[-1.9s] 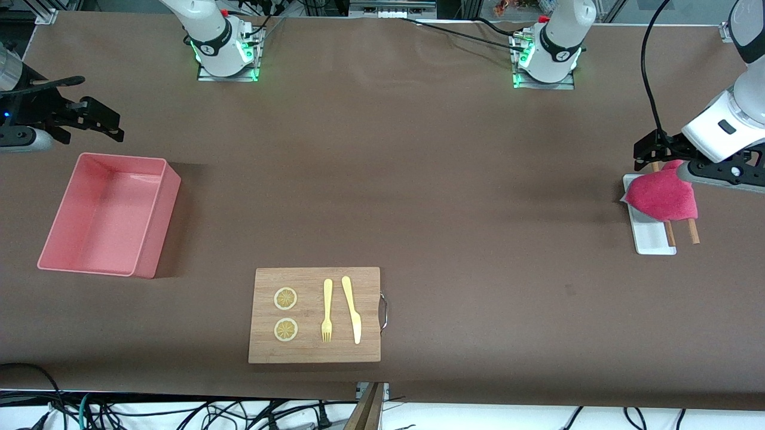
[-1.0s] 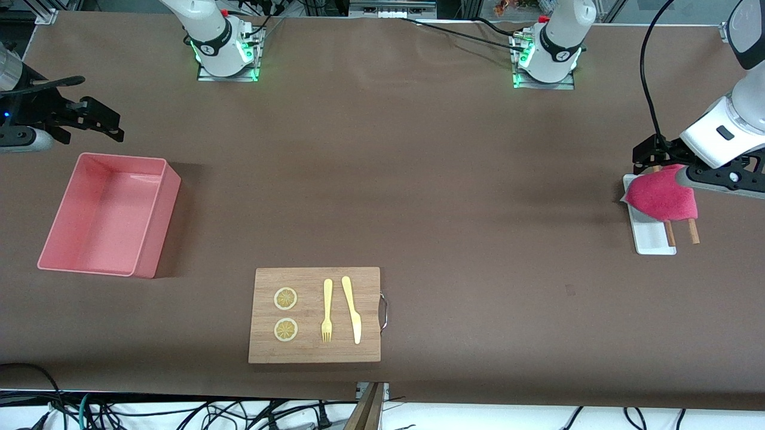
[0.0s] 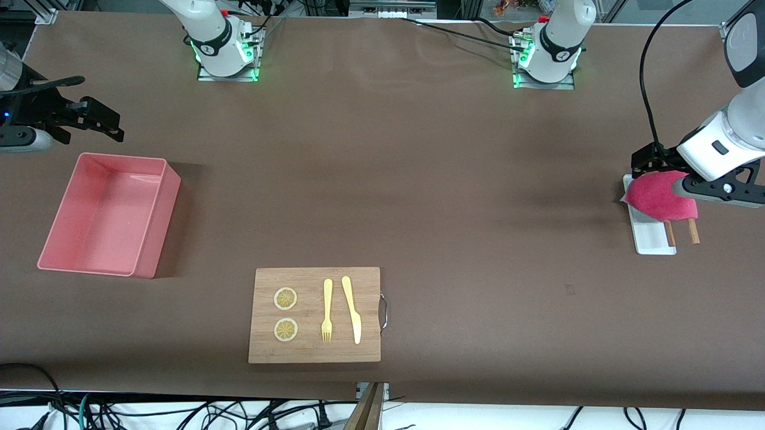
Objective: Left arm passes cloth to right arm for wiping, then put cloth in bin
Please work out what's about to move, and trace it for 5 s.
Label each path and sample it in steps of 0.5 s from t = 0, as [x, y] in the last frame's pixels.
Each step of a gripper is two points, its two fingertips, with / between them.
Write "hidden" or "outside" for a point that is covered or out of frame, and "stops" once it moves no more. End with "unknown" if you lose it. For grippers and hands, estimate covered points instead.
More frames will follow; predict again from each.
robot's left gripper: [635, 174]/[683, 181] [634, 168]/[681, 175] [637, 180]/[683, 184] [621, 198]/[662, 188] [603, 210]/[631, 190] [609, 210]/[629, 186] [618, 207]/[634, 184] [625, 200]/[638, 180] [632, 193]/[635, 187] [634, 191]/[634, 191] [633, 195]/[633, 195]
robot's right gripper: [70, 139]/[119, 137] [70, 139]/[119, 137] [70, 139]/[119, 137] [81, 148]/[129, 146] [92, 155]/[138, 153] [125, 174]/[166, 168] [169, 180]/[196, 155] [202, 187]/[214, 151] [232, 196]/[231, 157] [242, 204]/[235, 167] [247, 204]/[240, 168]

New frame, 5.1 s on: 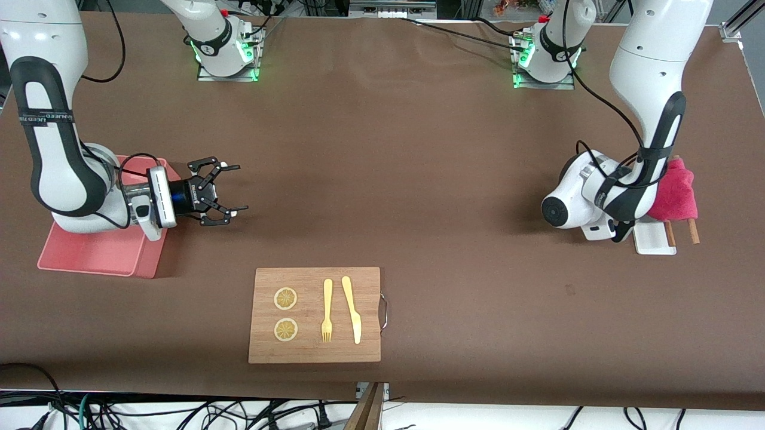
pink and grey cloth: [662, 195] [662, 195] [662, 195] [662, 195] [662, 195] [662, 195] [651, 198] [560, 211] [490, 203] [436, 182] [394, 166]
robot's left gripper: [633, 196]/[633, 196] [637, 215]/[648, 196] [632, 223]/[643, 193] [639, 214]/[649, 184] [643, 202]/[648, 185] [647, 194]/[647, 193] [622, 189]/[623, 189] [570, 190]/[571, 189] [474, 155]/[475, 155] [395, 120]/[396, 120] [392, 136]/[393, 135]
robot's right gripper: [248, 205]/[241, 168] [264, 209]/[257, 172] [267, 210]/[260, 174] [267, 211]/[260, 174] [266, 211]/[259, 175] [265, 211]/[259, 175] [265, 213]/[259, 177] [269, 215]/[264, 179] [302, 224]/[299, 187] [350, 229]/[351, 191] [360, 229]/[363, 190]

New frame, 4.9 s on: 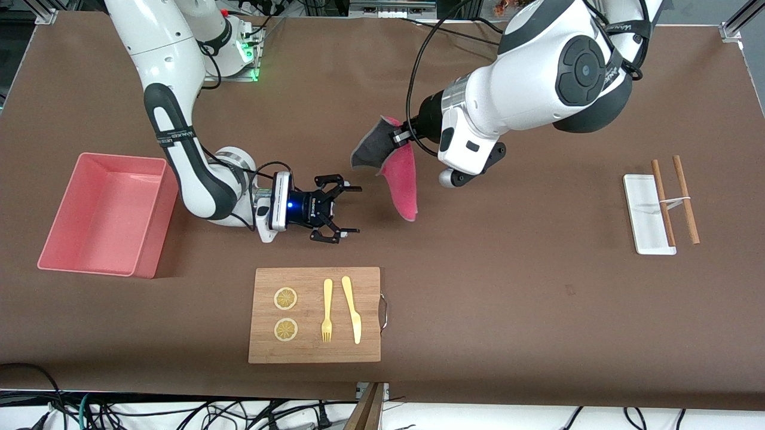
pink and grey cloth: [393, 166] [397, 166] [401, 167] [405, 168] [410, 172] [411, 173] [411, 175] [403, 221] [368, 243] [317, 231] [267, 202]
robot's left gripper: [391, 135]/[392, 134] [394, 138]/[395, 137] [396, 139]/[397, 138] [404, 139]/[405, 139] [410, 144]/[411, 143] [410, 143]/[411, 143] [410, 143]/[411, 143] [421, 146]/[431, 138] [482, 187]/[512, 160] [531, 200]/[570, 187] [577, 142]/[625, 152]
robot's right gripper: [360, 229]/[362, 190] [371, 223]/[373, 185] [394, 220]/[398, 181] [410, 218]/[415, 179] [411, 224]/[417, 184] [420, 221]/[425, 190] [426, 210]/[426, 209] [412, 224]/[412, 223] [369, 238]/[369, 237] [308, 212]/[308, 211] [258, 184]/[258, 183]

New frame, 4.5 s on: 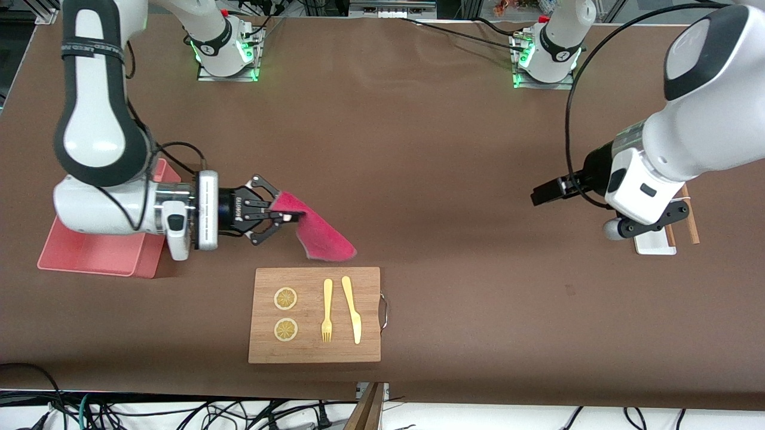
pink and grey cloth: [316, 231] [265, 201] [214, 171] [193, 168] [193, 184] [193, 200] [201, 203] [215, 203] [239, 203] [270, 205] [301, 208]
robot's left gripper: [533, 199]/[572, 187] [581, 142]/[629, 152] [643, 181]/[693, 186] [611, 154]/[660, 163] [616, 157]/[664, 165] [624, 160]/[670, 167] [615, 160]/[662, 166] stops
robot's right gripper: [306, 211]/[306, 210] [257, 183]/[257, 182] [199, 146]/[199, 145] [163, 137]/[164, 137] [153, 146]/[154, 146] [170, 165]/[171, 165] [182, 191]/[183, 191] [211, 210]/[212, 210] [270, 217]/[271, 217] [338, 206]/[339, 206] [346, 198]/[347, 198]

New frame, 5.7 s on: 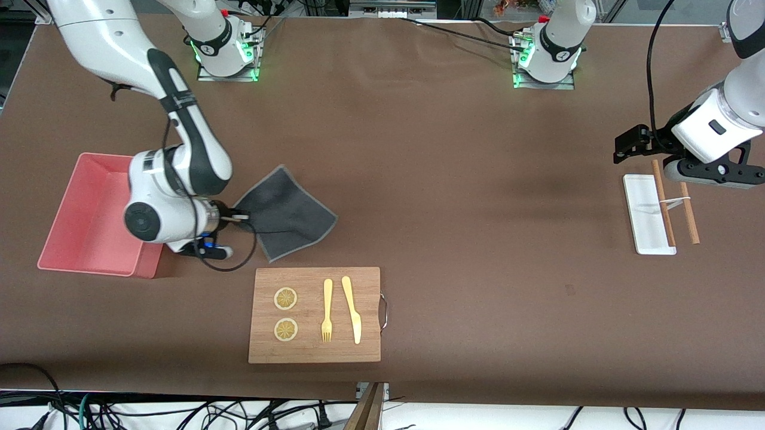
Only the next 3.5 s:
pink and grey cloth: [285, 215] [219, 222] [167, 230] [119, 204] [113, 202] [123, 211] [127, 211] [130, 211]
robot's right gripper: [236, 214]/[237, 214] [172, 221]/[172, 221] [130, 213]/[131, 212] [80, 178]/[81, 177] [41, 153]/[42, 153] [32, 157]/[51, 151] [11, 163]/[62, 153] [47, 124]/[97, 122]

